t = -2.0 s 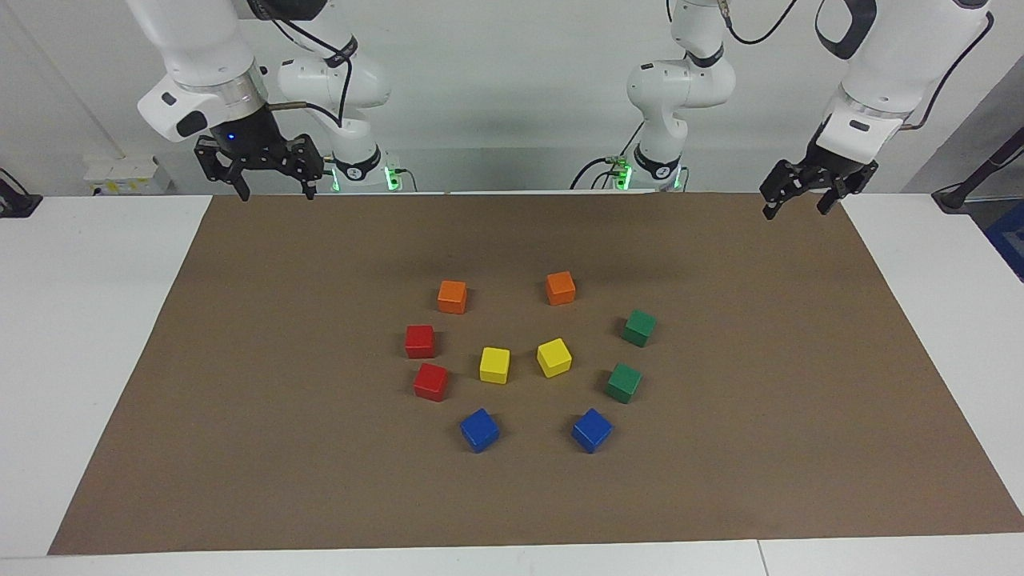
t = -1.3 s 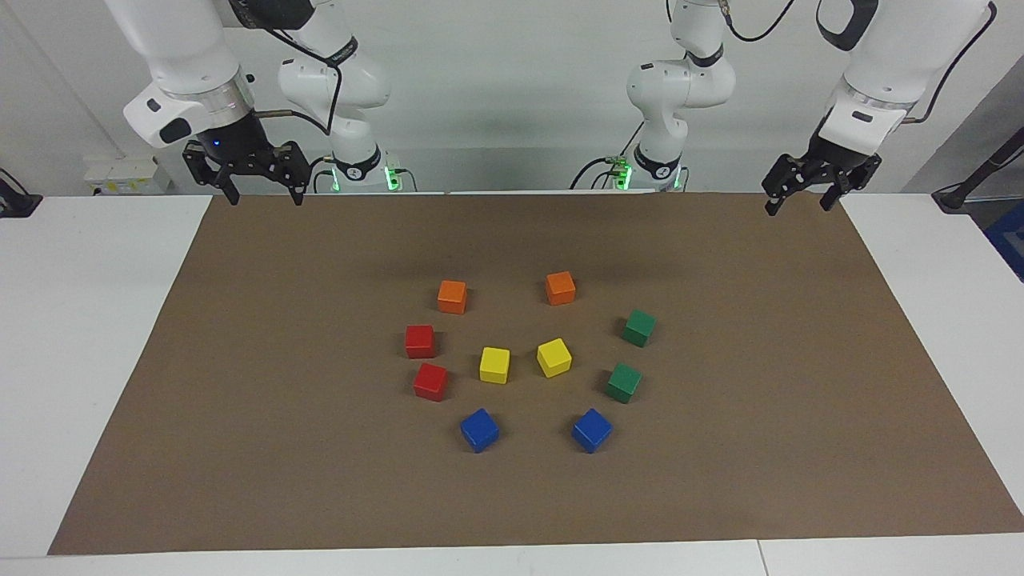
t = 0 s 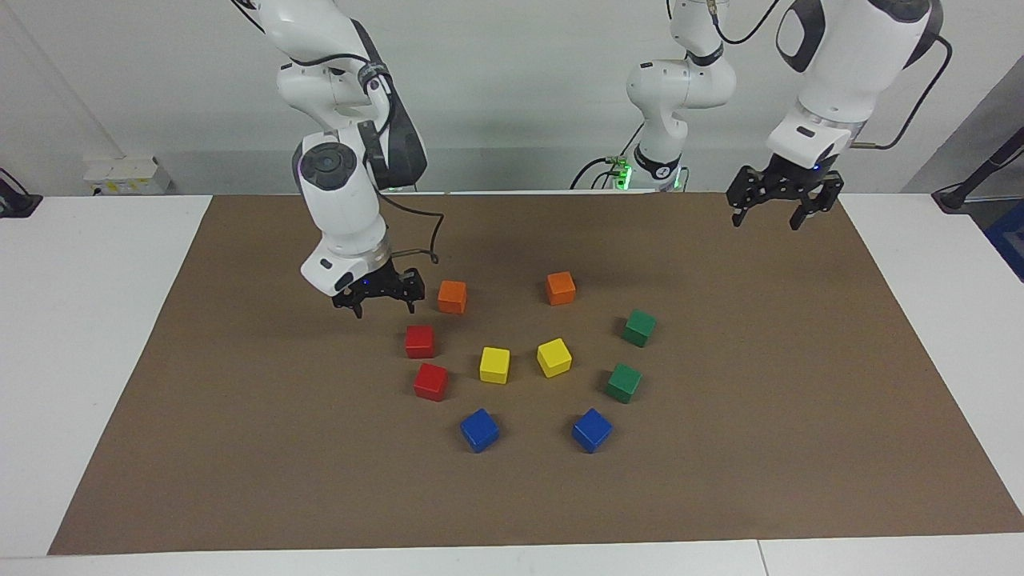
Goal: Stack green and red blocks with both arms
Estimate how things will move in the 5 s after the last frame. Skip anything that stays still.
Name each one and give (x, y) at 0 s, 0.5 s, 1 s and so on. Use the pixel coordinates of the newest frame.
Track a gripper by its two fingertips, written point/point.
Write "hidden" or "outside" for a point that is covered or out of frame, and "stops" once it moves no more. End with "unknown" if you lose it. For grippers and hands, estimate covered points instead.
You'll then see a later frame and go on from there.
red block: (419, 341) (419, 341) (419, 341) (419, 341) (417, 339) (344, 346) (284, 353) (278, 361) stops
green block: (638, 328) (638, 328) (638, 328) (638, 328) (638, 328) (640, 330) (647, 330) (679, 314) (753, 281) (779, 286) (774, 290)
robot's left gripper: (739, 222)/(792, 225) (667, 244)/(716, 254) (639, 284)/(683, 298) (634, 302)/(677, 317) (629, 323)/(670, 337) (627, 329)/(665, 343) (632, 332)/(655, 340) (663, 315)/(688, 323) (745, 280)/(770, 286) (764, 290)/(788, 294) (760, 293)/(784, 296)
robot's right gripper: (361, 315)/(409, 311) (384, 325)/(428, 324) (399, 333)/(439, 335) (397, 338)/(437, 340) (406, 343)/(432, 344) (325, 348)/(354, 345) (273, 352)/(302, 349) (264, 361)/(291, 357) (262, 367)/(290, 363) stops

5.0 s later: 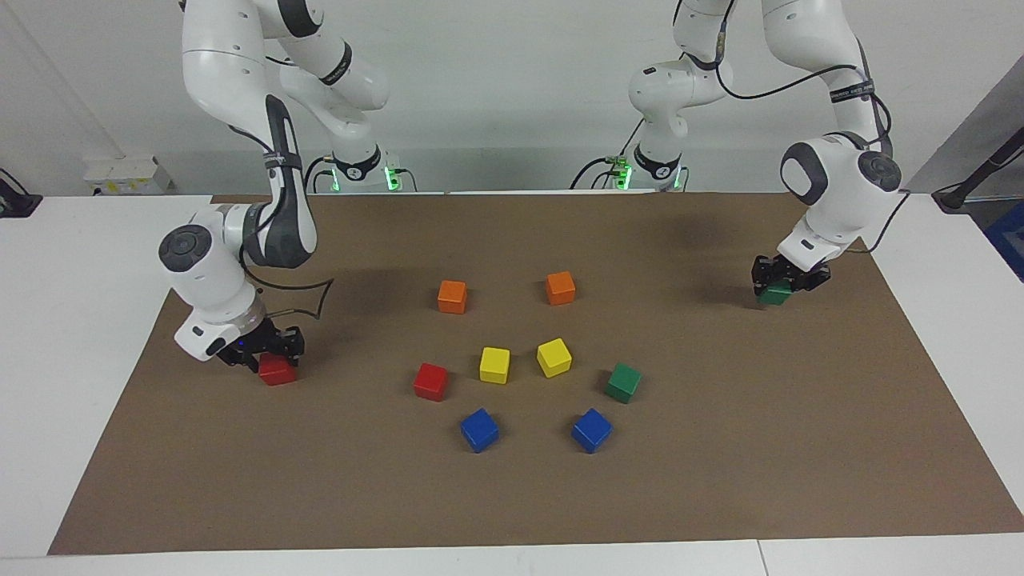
red block: (430, 381) (430, 381) (430, 381) (430, 381) (430, 381) (430, 381) (430, 381) (430, 382) (376, 358) (269, 329) (256, 345)
robot's left gripper: (760, 293)/(784, 296) (756, 295)/(780, 297) (755, 298)/(778, 299) (756, 297)/(784, 299) (781, 278)/(829, 288) (677, 313)/(726, 328) (616, 346)/(660, 365) (617, 361)/(661, 379) (608, 365)/(651, 385) (602, 374)/(643, 393) (607, 376)/(630, 388)
robot's right gripper: (256, 369)/(292, 364) (239, 361)/(289, 353) (304, 337)/(359, 334) (387, 367)/(437, 373) (398, 382)/(444, 393) (405, 388)/(448, 401) (407, 384)/(449, 396) (417, 384)/(446, 392) (365, 361)/(394, 363) (248, 334)/(280, 331) (246, 354)/(276, 349)

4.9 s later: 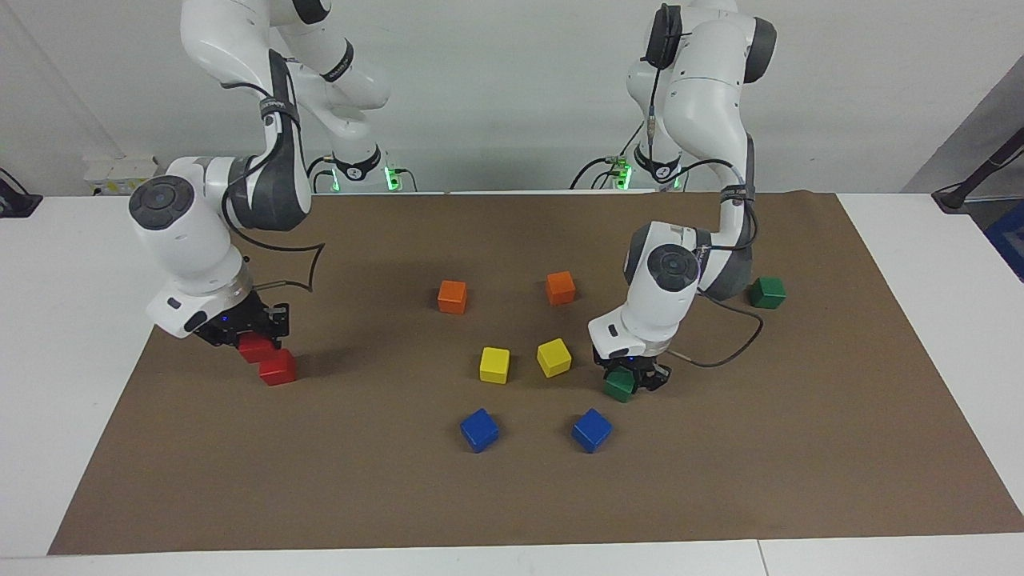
green block: (621, 382) (616, 373) (651, 353) (744, 292) (797, 269) (801, 276) (796, 283) (787, 283) stops
robot's left gripper: (608, 377)/(632, 389) (606, 368)/(630, 380) (655, 343)/(683, 354) (730, 284)/(758, 291) (790, 260)/(817, 266) (787, 275)/(814, 280) (783, 282)/(808, 286) (773, 282)/(798, 286) (771, 284)/(795, 287) (770, 283)/(795, 287) (764, 277)/(806, 284)

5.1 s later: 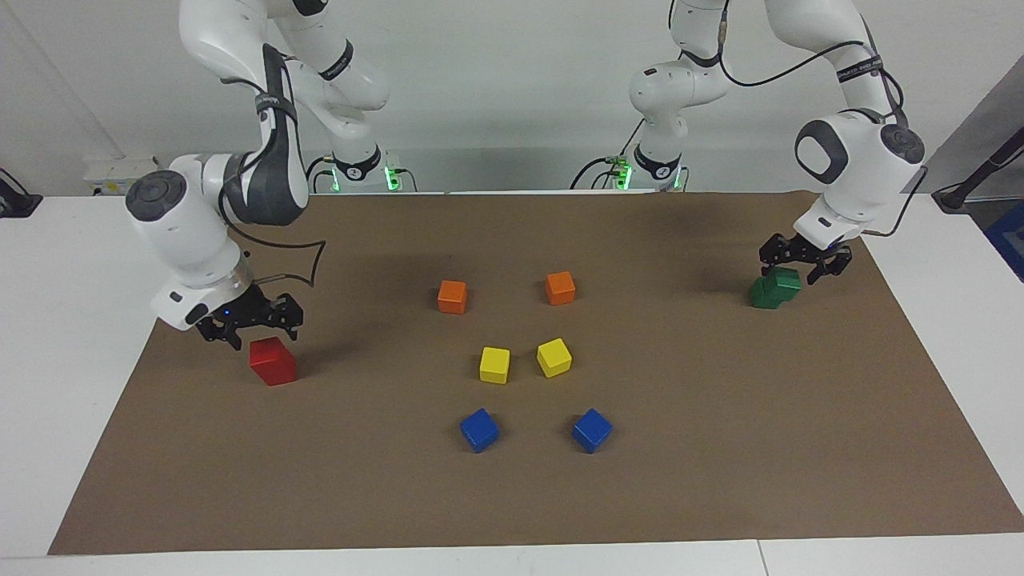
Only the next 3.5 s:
robot's left gripper: (767, 274)/(809, 281) (808, 246)/(857, 253) (795, 222)/(843, 216) (784, 185)/(834, 180) (777, 190)/(824, 182) (780, 195)/(830, 189) stops
robot's right gripper: (239, 346)/(291, 337) (250, 264)/(308, 258) (259, 229)/(316, 225) (250, 220)/(308, 217) (237, 217)/(296, 216) (226, 215)/(284, 214) (218, 214)/(276, 213) (214, 212)/(273, 212)

